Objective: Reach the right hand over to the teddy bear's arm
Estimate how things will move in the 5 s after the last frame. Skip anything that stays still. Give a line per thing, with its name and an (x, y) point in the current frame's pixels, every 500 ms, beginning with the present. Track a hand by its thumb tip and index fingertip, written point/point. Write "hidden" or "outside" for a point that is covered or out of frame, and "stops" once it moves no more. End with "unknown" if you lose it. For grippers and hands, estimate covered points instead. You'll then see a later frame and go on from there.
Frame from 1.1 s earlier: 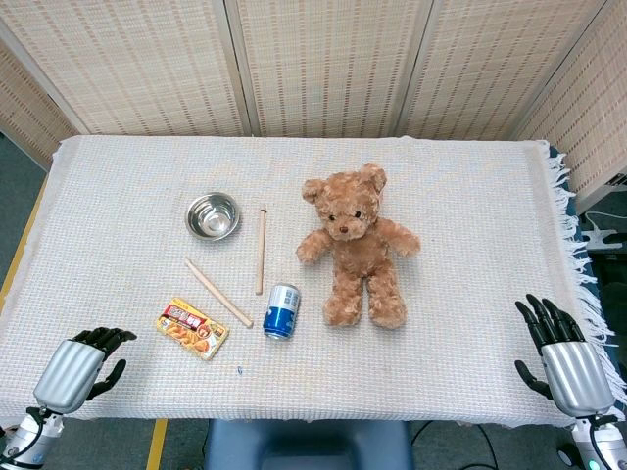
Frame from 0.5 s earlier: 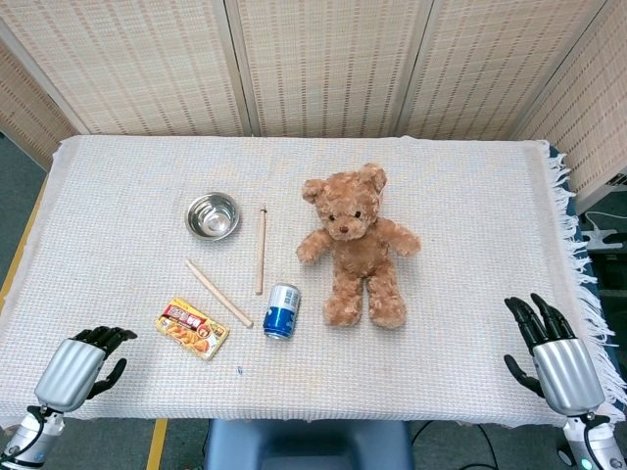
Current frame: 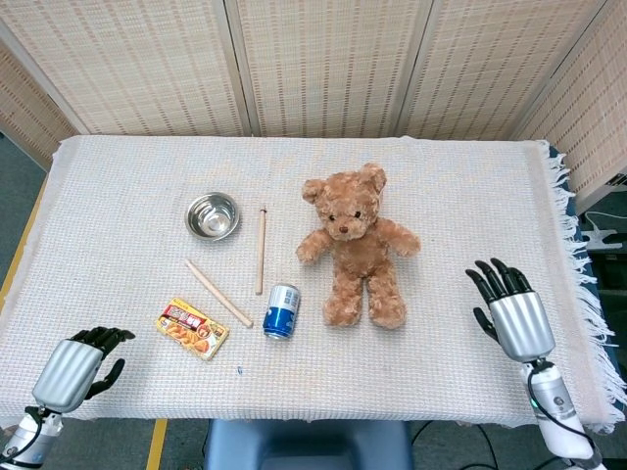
right robot hand: (476, 309)/(467, 271) (452, 290)/(440, 250) (431, 276)/(421, 241) (415, 265)/(405, 235) (409, 259)/(400, 234) (411, 254)/(404, 230) (414, 248)/(409, 224) (414, 256)/(409, 233) stops

